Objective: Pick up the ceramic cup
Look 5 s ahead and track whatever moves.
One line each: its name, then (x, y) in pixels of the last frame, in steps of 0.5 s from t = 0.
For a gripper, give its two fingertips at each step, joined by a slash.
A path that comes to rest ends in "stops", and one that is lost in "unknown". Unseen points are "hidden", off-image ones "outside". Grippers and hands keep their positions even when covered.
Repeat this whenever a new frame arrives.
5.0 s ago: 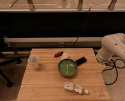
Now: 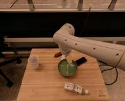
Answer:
robot's right gripper: (70, 63)/(61, 51) (65, 62)/(56, 51) (59, 60)/(50, 50) (56, 60)/(47, 50) (52, 60)/(43, 51) (50, 60)/(40, 51) (48, 61)/(38, 53) (47, 62)/(37, 53) (47, 63)/(37, 55) (46, 63)/(36, 55) (46, 67)/(36, 59)

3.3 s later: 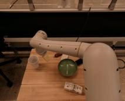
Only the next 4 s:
white cup: (34, 62) (34, 62) (34, 62) (34, 62) (34, 62) (34, 62) (35, 61) (36, 60) (36, 60)
robot's right gripper: (47, 61)/(38, 53) (47, 62)/(37, 54) (46, 63)/(37, 55) (46, 66)/(36, 58) (46, 67)/(36, 60) (42, 67)/(37, 63) (39, 66)/(39, 65) (39, 64)/(39, 63) (39, 62)/(39, 62)

